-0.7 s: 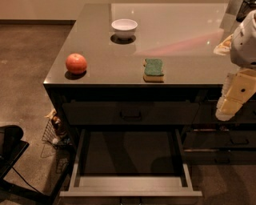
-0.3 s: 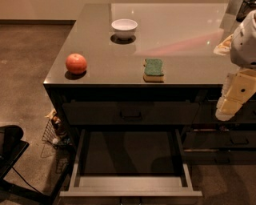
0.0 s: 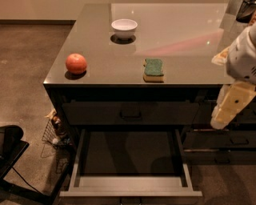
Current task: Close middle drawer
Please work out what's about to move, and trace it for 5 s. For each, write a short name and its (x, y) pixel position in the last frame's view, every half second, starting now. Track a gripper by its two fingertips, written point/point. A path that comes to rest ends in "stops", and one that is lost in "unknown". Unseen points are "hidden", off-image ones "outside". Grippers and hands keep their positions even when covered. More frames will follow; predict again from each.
dark gray drawer with metal handle: (130, 165) (130, 165) (130, 165) (130, 165) (130, 165) (130, 165) (130, 165) (130, 163) (130, 156) (130, 150) (130, 141)
robot gripper: (213, 61)/(215, 127) (200, 117)/(199, 148) (194, 146)/(191, 162) (190, 162)/(189, 171) (187, 177)/(186, 181) (180, 195)/(179, 198) outside outside outside (157, 192)/(156, 195) (150, 177)/(149, 180)

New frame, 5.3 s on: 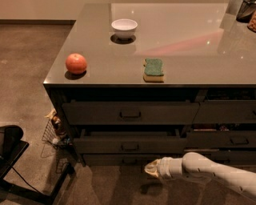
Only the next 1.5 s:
robot gripper: (146, 167)/(145, 170) (148, 158)/(147, 161) (150, 148)/(149, 151) (151, 142)/(150, 145)

